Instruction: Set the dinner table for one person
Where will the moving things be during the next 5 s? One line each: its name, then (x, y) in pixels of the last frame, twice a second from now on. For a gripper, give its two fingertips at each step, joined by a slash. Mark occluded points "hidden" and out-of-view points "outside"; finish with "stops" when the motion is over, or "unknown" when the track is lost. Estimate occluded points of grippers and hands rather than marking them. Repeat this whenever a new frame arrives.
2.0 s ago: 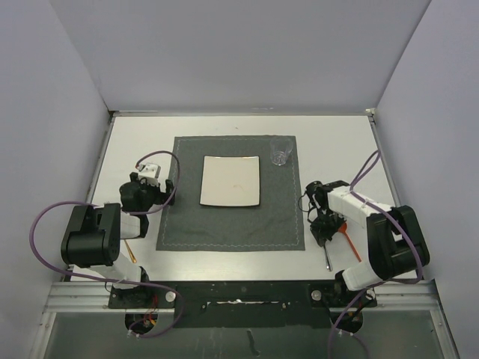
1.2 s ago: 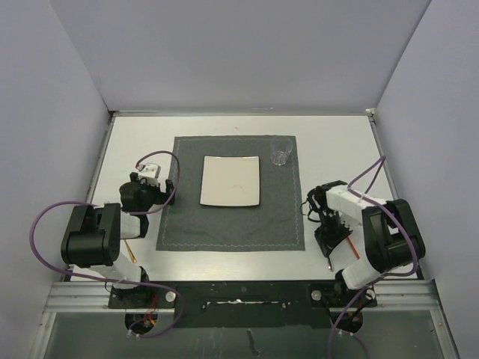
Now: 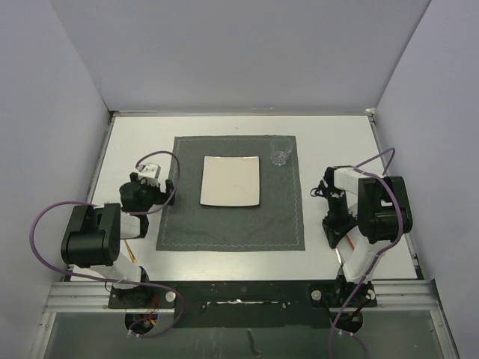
orange plastic spoon: (348, 240) (350, 242) (350, 242) (350, 242) (350, 242) (350, 241) (351, 239) (353, 237) (356, 232) (356, 222) (352, 214)
silver table knife: (335, 244) (335, 243) (335, 242) (335, 242) (335, 241) (335, 240) (333, 240) (330, 242) (329, 241) (328, 236) (326, 232)
robot's right gripper: (333, 248)/(334, 248) (333, 252)/(334, 252) (337, 258)/(337, 259) (331, 259)/(332, 260) (331, 259)/(332, 260) (336, 259)/(337, 260) (341, 259)/(341, 259) (343, 250)/(344, 251) (343, 245)/(344, 245) (342, 236)/(343, 236) (337, 231)/(338, 231)

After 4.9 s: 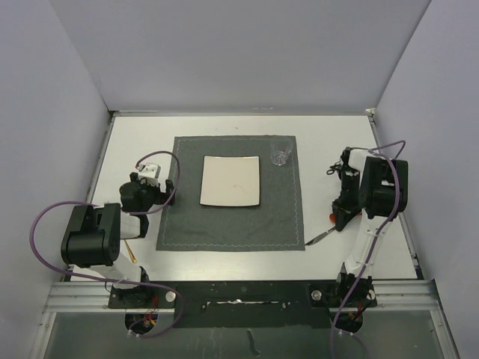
orange plastic spoon: (352, 215) (347, 209) hidden (343, 203) stops
silver table knife: (326, 233) (324, 230) (321, 226) stops
robot's right gripper: (339, 230)/(339, 231) (330, 231)/(331, 232) (327, 226)/(328, 226) (329, 219)/(330, 220) (331, 215)/(332, 216) (328, 195)/(329, 196) (299, 177)/(325, 175) (304, 198)/(329, 196) (312, 193)/(330, 190) (317, 202)/(326, 200) (321, 202)/(328, 201)

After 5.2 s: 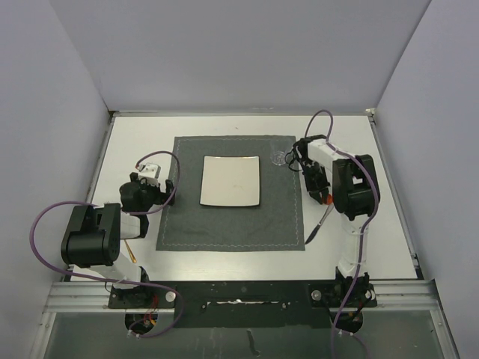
orange plastic spoon: (344, 203) (344, 202) (342, 190) (333, 181) (312, 181) (305, 184) (297, 192) (288, 203) (286, 207) (285, 202) (284, 197)
robot's right gripper: (323, 203)/(326, 202) (324, 201)/(326, 200) (326, 182)/(328, 182) (317, 178)/(319, 177) (299, 172)/(301, 172) (291, 172)/(292, 172) (287, 177)/(289, 177) (280, 184)/(281, 184) (278, 188)/(279, 189) (279, 181)/(280, 182) (282, 177)/(283, 178)

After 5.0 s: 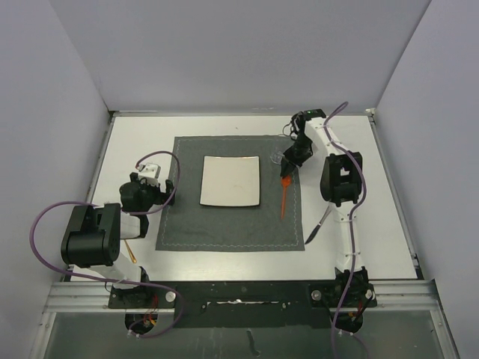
robot's right gripper: (282, 177)/(283, 178) (282, 179)/(283, 180) (279, 180)/(281, 181) (280, 177)/(283, 179) (278, 168)/(290, 173) (289, 194)/(312, 192) (317, 215)/(319, 215) (311, 233)/(312, 233) (312, 239)/(314, 239) (311, 242)/(313, 242) (311, 245)/(312, 245)

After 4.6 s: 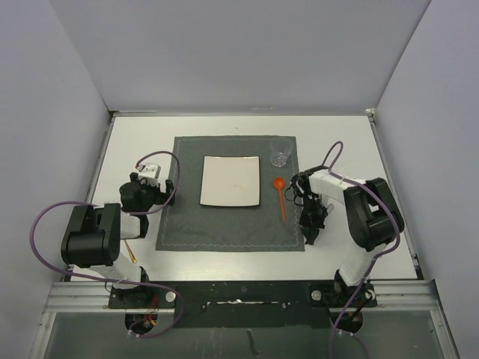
silver table knife: (320, 224) (320, 224) (317, 220) (316, 214) (319, 208) (322, 203) (327, 200) stops
robot's right gripper: (311, 244)/(313, 244) (312, 246)/(314, 246) (309, 232)/(311, 233) (312, 219)/(313, 220) (315, 207)/(316, 208) (315, 199)/(316, 200) (317, 189)/(318, 189) (321, 182)/(322, 183) (313, 180)/(314, 180) (288, 179)/(290, 180) (276, 184)/(278, 185)

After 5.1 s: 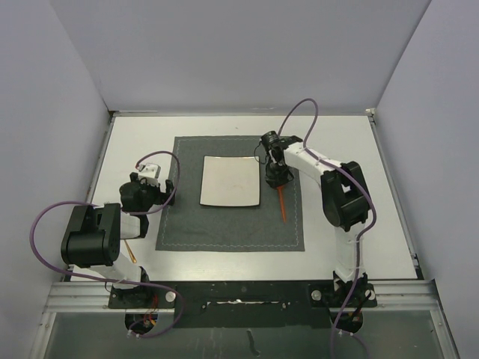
robot's right gripper: (273, 186)/(276, 186) (274, 186)/(282, 187) (276, 185)/(283, 186) (280, 185)/(287, 185) (279, 181)/(286, 182) (279, 182)/(285, 182) (280, 181)/(287, 182) (281, 179)/(290, 179) (291, 170)/(304, 170) (324, 188)/(337, 189) (322, 197)/(335, 199)

